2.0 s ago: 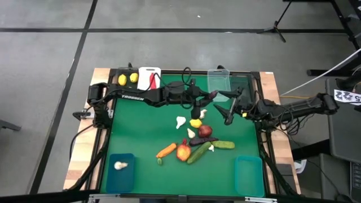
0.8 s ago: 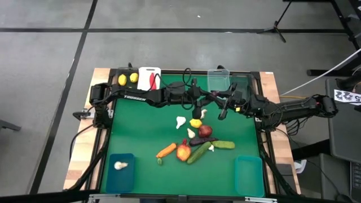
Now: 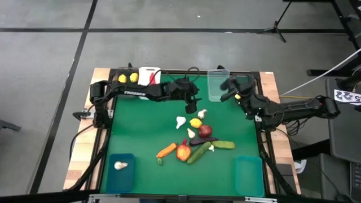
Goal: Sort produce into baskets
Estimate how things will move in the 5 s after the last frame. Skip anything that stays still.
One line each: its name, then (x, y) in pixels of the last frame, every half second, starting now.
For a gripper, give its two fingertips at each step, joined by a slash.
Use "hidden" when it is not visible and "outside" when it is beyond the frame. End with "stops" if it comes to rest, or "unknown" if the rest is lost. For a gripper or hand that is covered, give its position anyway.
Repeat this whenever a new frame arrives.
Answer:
dark purple eggplant: (227, 84) (236, 89) (241, 91) (246, 92) stops
robot's left gripper: (200, 90)/(202, 99) (198, 91)/(200, 100) (196, 92)/(198, 100) (196, 92)/(198, 101) (196, 95)/(197, 103) (180, 120)/(175, 129) (185, 119)/(182, 129) (184, 130)/(184, 139) (184, 133)/(188, 141) (188, 143)/(193, 151) (189, 146)/(193, 154)
robot's right gripper: (229, 78)/(232, 76) (243, 73)/(246, 73) (242, 78)/(245, 77) (246, 78)/(249, 78) (243, 81)/(251, 79) (240, 80)/(249, 79) (232, 79)/(238, 77) (222, 89)/(225, 85) (218, 93)/(221, 88) stops

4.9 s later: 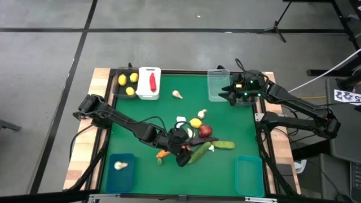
red-orange pomegranate: (183, 152) (183, 152) (183, 152) (183, 152) (183, 152) hidden hidden hidden hidden (217, 138) (226, 138)
robot's left gripper: (188, 145)/(192, 153) (192, 150)/(196, 158) (193, 143)/(197, 151) (196, 142)/(198, 153) (182, 143)/(186, 156) (176, 147)/(186, 156) (180, 149)/(190, 157) (182, 147)/(192, 154) (184, 145)/(192, 151) (202, 138)/(208, 147) (226, 135)/(229, 146)
robot's right gripper: (219, 94)/(222, 89) (219, 94)/(222, 89) (219, 94)/(222, 89) (219, 94)/(222, 89) (219, 94)/(222, 89) (219, 94)/(222, 89) (219, 96)/(222, 90) (220, 96)/(222, 91) (220, 97)/(222, 91) (221, 99)/(222, 93) (230, 101)/(230, 94)

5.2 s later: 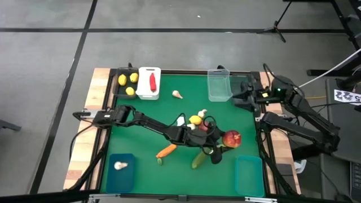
red-orange pomegranate: (232, 139) (241, 152) (244, 156) (243, 158) (244, 157) (246, 145) (247, 140) (248, 142) (248, 142) (248, 136) (248, 131)
robot's left gripper: (231, 136)/(233, 148) (242, 149)/(242, 162) (245, 152)/(245, 164) (243, 155)/(242, 167) (244, 154)/(244, 166) (248, 143)/(248, 154) (248, 139)/(249, 150) (250, 140)/(250, 151) (250, 140)/(250, 151) (250, 136)/(251, 147) (250, 133)/(251, 144)
robot's right gripper: (235, 105)/(234, 98) (244, 105)/(243, 97) (244, 106)/(242, 99) (244, 106)/(242, 99) (254, 108)/(254, 99) (278, 118)/(280, 109) (266, 124)/(268, 115) (278, 135)/(272, 126) (267, 129)/(264, 121) (266, 131)/(262, 121) (261, 124)/(259, 114)

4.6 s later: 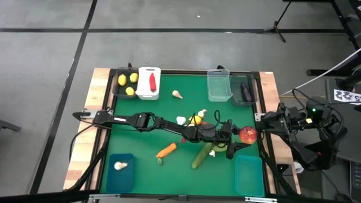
red-orange pomegranate: (248, 135) (248, 130) (248, 126) (248, 122) (249, 122) (250, 121) (250, 128) (246, 135) (241, 142) (235, 149) (225, 135)
robot's left gripper: (250, 134)/(251, 146) (250, 132)/(251, 143) (250, 127)/(252, 138) (249, 122)/(251, 133) (249, 122)/(252, 133) (251, 120)/(253, 131) (253, 123)/(253, 135) (235, 139)/(233, 153) (225, 158)/(221, 172) (233, 141)/(231, 156) (229, 128)/(229, 142)
robot's right gripper: (265, 129)/(262, 120) (260, 121)/(258, 111) (257, 120)/(254, 111) (256, 118)/(254, 109) (255, 116)/(252, 108) (306, 127)/(291, 116) (281, 83)/(266, 74) (227, 102)/(218, 94) (233, 131)/(226, 124) (245, 126)/(240, 117) (234, 131)/(231, 121)

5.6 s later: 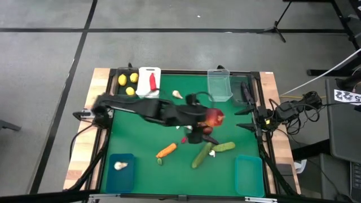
red-orange pomegranate: (213, 117) (168, 117) (173, 124) (186, 126) (198, 125) (207, 125) (207, 125) (208, 126) (213, 126) (219, 125) (228, 131)
robot's left gripper: (208, 111)/(209, 125) (157, 107)/(162, 122) (166, 116)/(172, 127) (199, 120)/(199, 131) (206, 120)/(206, 132) (210, 122)/(210, 134) (210, 121)/(211, 134) (210, 121)/(211, 133) (210, 120)/(211, 133) (210, 125)/(211, 141) (206, 128)/(207, 143)
robot's right gripper: (236, 125)/(234, 115) (237, 126)/(234, 117) (236, 128)/(233, 119) (229, 129)/(227, 118) (221, 127)/(221, 115) (212, 132)/(211, 120) (210, 131)/(210, 121) (210, 124)/(210, 123) (210, 124)/(210, 124) (211, 121)/(211, 121) (230, 130)/(230, 130)

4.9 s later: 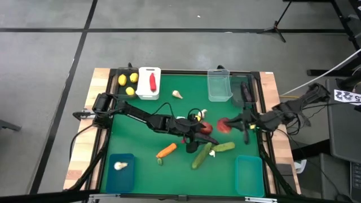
red-orange pomegranate: (224, 125) (242, 153) (253, 168) (252, 166) stops
robot's left gripper: (206, 128)/(207, 143) (205, 127)/(209, 140) (205, 123)/(209, 135) (206, 120)/(210, 132) (184, 105)/(189, 121) (170, 113)/(178, 124) (177, 117)/(182, 130) (192, 117)/(196, 130) (159, 94)/(162, 111) (158, 109)/(162, 122) (197, 118)/(201, 132)
robot's right gripper: (225, 125)/(225, 125) (242, 151)/(242, 151) (252, 168)/(252, 167) (255, 172)/(254, 167) (248, 153)/(246, 145) (234, 138)/(235, 130) (222, 136)/(221, 127) (222, 133)/(221, 123) (219, 130)/(219, 121) (216, 130)/(216, 121) (216, 132)/(217, 123)

